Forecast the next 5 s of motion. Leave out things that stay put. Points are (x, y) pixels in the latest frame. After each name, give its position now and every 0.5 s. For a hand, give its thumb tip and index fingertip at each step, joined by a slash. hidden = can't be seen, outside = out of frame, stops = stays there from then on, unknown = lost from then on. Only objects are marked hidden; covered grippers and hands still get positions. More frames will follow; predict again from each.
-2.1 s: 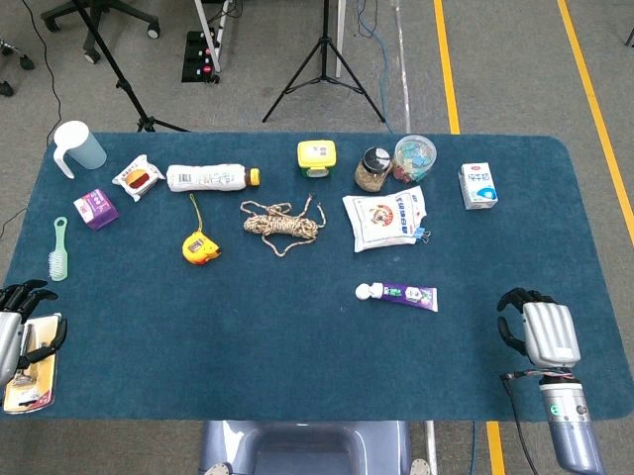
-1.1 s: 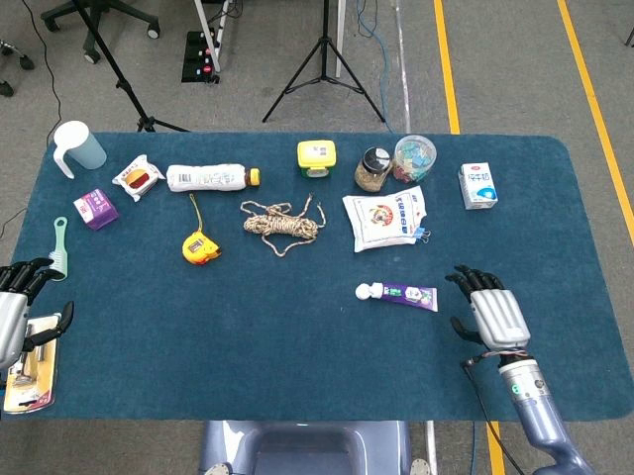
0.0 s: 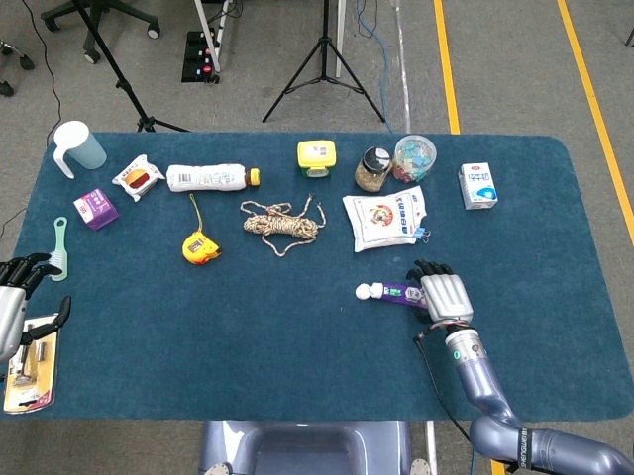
left robot hand: (68, 296)/(62, 271) (67, 298)/(60, 273) (65, 299)/(58, 274) (59, 301)/(52, 276) (62, 300)/(55, 275) (56, 301)/(49, 277) (51, 303)/(44, 279) (49, 303)/(41, 279) (60, 302)/(53, 277) (89, 302)/(84, 276) (138, 306)/(137, 277)
right robot hand: (416, 305)/(407, 277) (420, 299)/(414, 272) (417, 293)/(410, 266) (419, 295)/(412, 271) (421, 289)/(414, 264) (409, 287)/(404, 273) (405, 286)/(399, 274) (403, 288)/(399, 276) (400, 292)/(398, 278) (396, 293)/(396, 281) (393, 300)/(394, 285)

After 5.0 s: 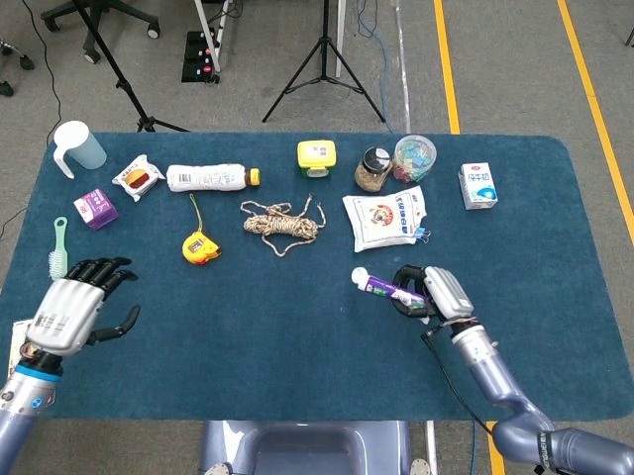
purple toothpaste tube: (391, 292) (377, 303) (366, 308) (364, 308) (362, 309) (360, 308) (357, 307) (359, 303) (363, 299) stops
left robot hand: (138, 306)/(137, 277) (212, 315)/(221, 275) (268, 312)/(282, 273) (292, 300)/(306, 271) (307, 296)/(319, 273) (317, 298)/(326, 278) (324, 301)/(333, 283) (322, 301)/(329, 288) (320, 300)/(327, 287) (318, 291)/(327, 274) (321, 276)/(330, 252)
right robot hand: (393, 300)/(394, 285) (380, 312)/(380, 296) (369, 316)/(369, 301) (367, 317)/(367, 302) (365, 318)/(366, 302) (362, 317)/(363, 302) (359, 315)/(360, 301) (365, 310)/(366, 296) (369, 305)/(370, 292) stops

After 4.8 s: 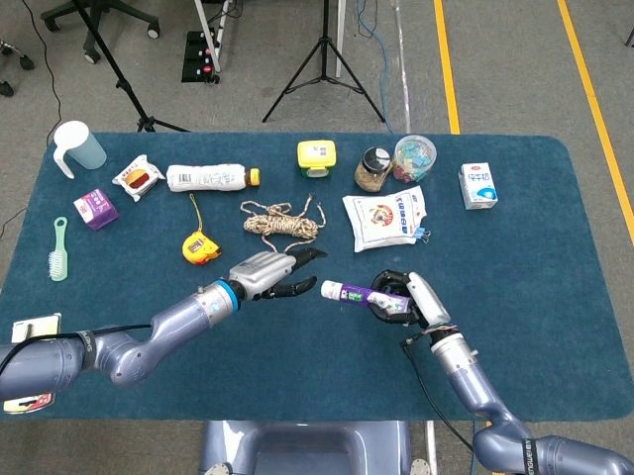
purple toothpaste tube: (365, 296) (365, 294) (364, 294) (363, 294) (360, 296) (355, 299) (352, 298) (352, 298) (354, 297) (362, 296) (364, 303)
left robot hand: (316, 277)/(327, 255) (327, 274)/(335, 248) (336, 263)/(341, 239) (336, 251)/(344, 236) (333, 247)/(345, 238) (333, 250)/(348, 243) (334, 249)/(352, 242) (335, 246)/(352, 238) (335, 244)/(351, 235) (320, 238)/(334, 222) (285, 239)/(296, 210)
right robot hand: (371, 304)/(371, 290) (371, 302)/(373, 288) (370, 300)/(372, 286) (369, 300)/(370, 286) (366, 302)/(368, 288) (361, 304)/(363, 290) (355, 303)/(357, 289) (353, 301)/(355, 288) (355, 300)/(357, 285) (363, 299)/(365, 284) (366, 306)/(365, 286)

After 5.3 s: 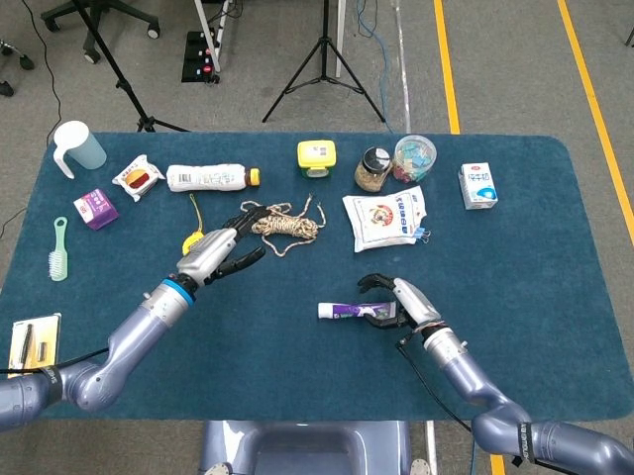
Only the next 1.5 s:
left robot hand: (263, 248)/(271, 212) (229, 261)/(227, 218) (181, 285)/(168, 231) (136, 307)/(113, 248)
right robot hand: (365, 315)/(359, 285) (391, 292)/(383, 259) (452, 272)/(448, 269) (494, 281)/(490, 278)

